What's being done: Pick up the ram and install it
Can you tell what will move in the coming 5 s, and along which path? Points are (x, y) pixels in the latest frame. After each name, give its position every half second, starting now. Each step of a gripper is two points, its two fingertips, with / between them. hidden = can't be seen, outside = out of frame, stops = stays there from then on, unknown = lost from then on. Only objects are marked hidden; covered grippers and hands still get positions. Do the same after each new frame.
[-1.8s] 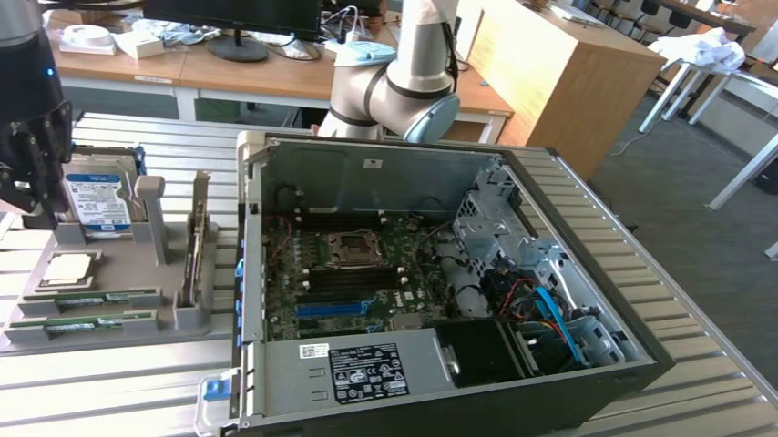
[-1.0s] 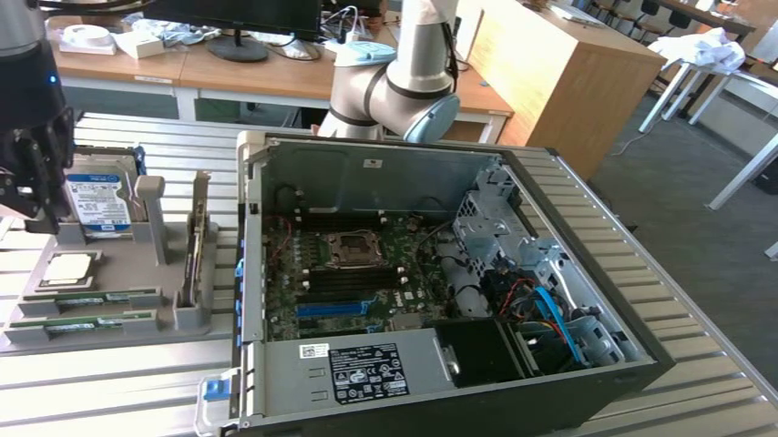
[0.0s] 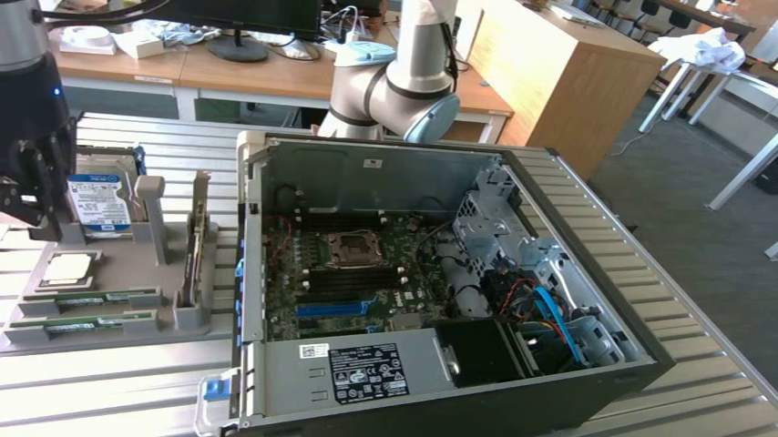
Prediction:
gripper: (60, 223)/(50, 238) (61, 227)/(52, 242) (63, 232)/(54, 246) (64, 236)/(56, 250) (66, 240)/(57, 254) (67, 243)/(59, 258) (68, 246)/(60, 260) (69, 247)/(60, 262) stops

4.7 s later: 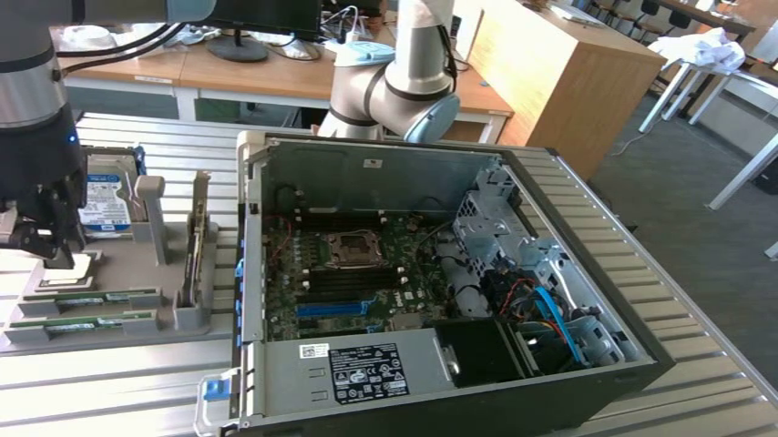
gripper: (71, 252)/(62, 266) (71, 254)/(63, 268) (72, 255)/(64, 270) (73, 258)/(65, 272) (74, 259)/(66, 274) (74, 260)/(66, 274) (75, 262)/(67, 277) (76, 265)/(68, 279) (77, 267)/(69, 282) stops

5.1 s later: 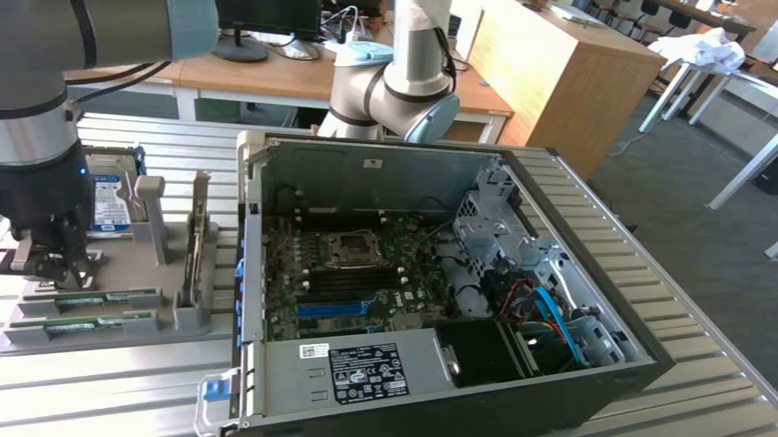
gripper: (79, 272)/(71, 287) (80, 275)/(72, 290) (81, 279)/(74, 294) (82, 282)/(75, 296) (82, 282)/(75, 296) (81, 282)/(75, 297) (80, 283)/(76, 298) stops

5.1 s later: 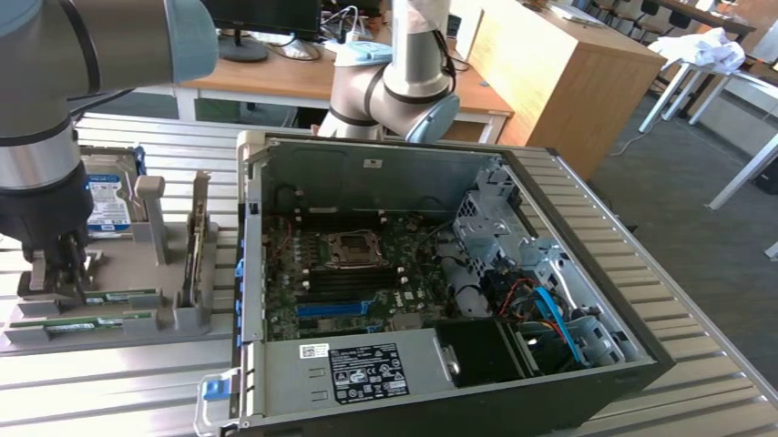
gripper: (77, 289)/(74, 303) (76, 292)/(73, 307) (76, 292)/(73, 307) (76, 292)/(73, 307) (77, 295)/(74, 310) (77, 296)/(74, 311) (76, 297)/(73, 312) (77, 299)/(74, 314) (79, 302)/(75, 317) stops

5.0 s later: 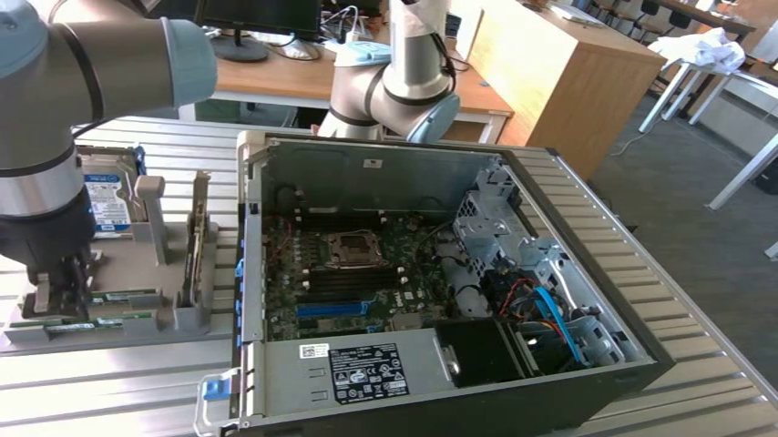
gripper: (80, 306)/(76, 321) (79, 309)/(75, 324) (79, 309)/(75, 325) (80, 310)/(76, 325) (82, 311)/(78, 326) (88, 310)/(85, 325) (94, 310)/(91, 325) (100, 310)/(96, 325) stops

